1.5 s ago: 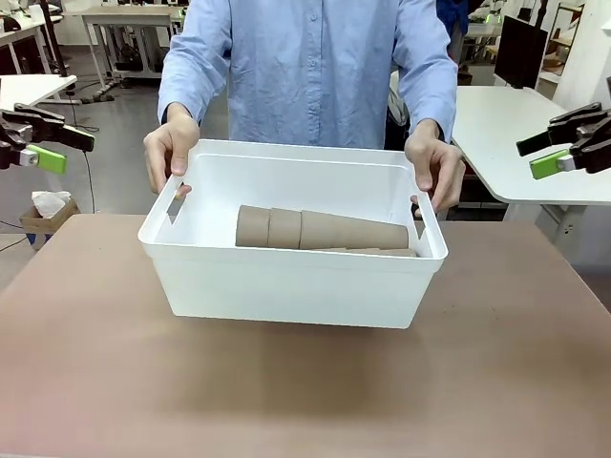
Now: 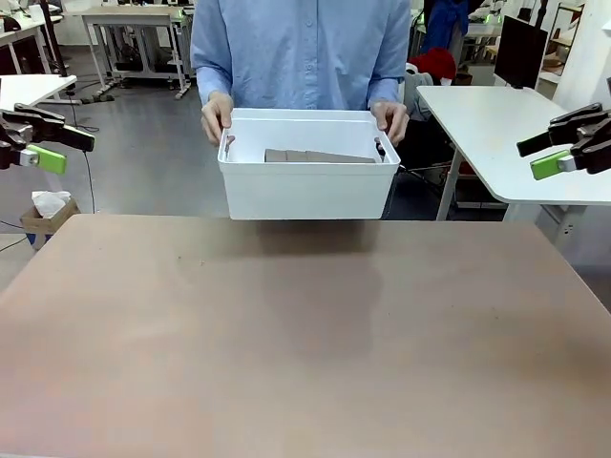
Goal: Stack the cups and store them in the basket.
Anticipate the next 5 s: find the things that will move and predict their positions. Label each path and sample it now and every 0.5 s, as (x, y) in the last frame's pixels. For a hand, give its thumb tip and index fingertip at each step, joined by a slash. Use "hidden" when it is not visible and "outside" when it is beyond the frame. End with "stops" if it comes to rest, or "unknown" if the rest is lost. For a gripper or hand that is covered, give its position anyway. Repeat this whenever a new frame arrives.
white plastic basket: (308, 164) (345, 148) (402, 123) (455, 97) (476, 88) (499, 94) (520, 108) (521, 118) stops
stack of brown paper cups: (319, 162) (341, 148) (398, 122) (445, 97) hidden hidden hidden hidden (516, 114) stops
hand on the left: (227, 126)/(219, 140) (268, 116)/(269, 133) (350, 103)/(357, 116) (445, 82)/(455, 93) (482, 74)/(492, 83) (514, 79)/(524, 88) (540, 95)/(550, 104) (547, 110)/(556, 120) (524, 123)/(529, 135) (447, 150)/(443, 160) (421, 159)/(417, 171)
hand on the right: (382, 128)/(390, 139) (399, 106)/(411, 111) (433, 76)/(446, 77) (457, 55)/(471, 57) (456, 52)/(469, 53) (471, 59)/(483, 60) (492, 74)/(504, 75) (497, 84)/(508, 84) (486, 84)/(495, 84) outside outside

